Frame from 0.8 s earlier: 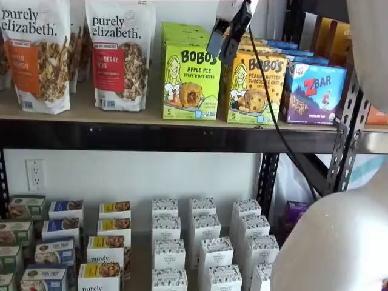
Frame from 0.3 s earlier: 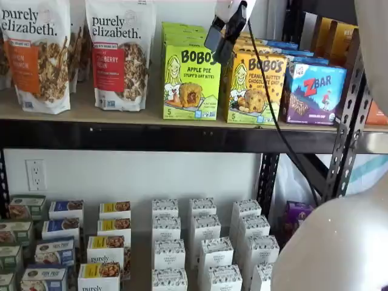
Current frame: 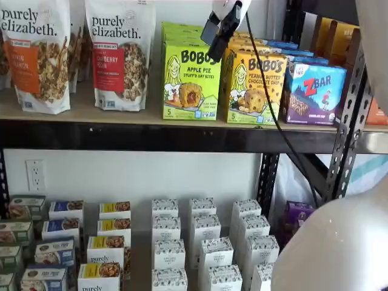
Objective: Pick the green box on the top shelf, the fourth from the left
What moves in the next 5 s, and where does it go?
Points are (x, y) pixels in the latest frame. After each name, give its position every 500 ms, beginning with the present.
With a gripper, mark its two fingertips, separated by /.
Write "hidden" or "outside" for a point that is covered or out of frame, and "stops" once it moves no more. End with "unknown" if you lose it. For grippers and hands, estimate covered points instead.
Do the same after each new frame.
white gripper with black fingers: (214, 60)/(206, 42) (212, 59)/(205, 41) (209, 57)/(203, 39) (209, 59)/(202, 41) (208, 63)/(202, 44) (208, 67)/(202, 47) (209, 71)/(202, 52) (208, 74)/(202, 56) (207, 75)/(203, 59) (206, 75)/(204, 63) (206, 75)/(204, 65)

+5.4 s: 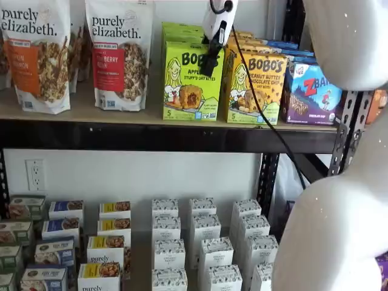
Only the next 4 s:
green Bobo's apple pie box: (192, 82) (192, 82) (192, 82) (192, 81) (192, 81) (193, 76) (196, 70) (205, 65) (220, 67)
white gripper with black fingers: (206, 76)/(204, 67) (206, 75)/(204, 68) (206, 75)/(204, 69) (206, 75)/(204, 70) (205, 75)/(204, 70) (207, 69)/(206, 64) (210, 62)/(209, 58) (220, 57)/(219, 53) (236, 59)/(234, 55)

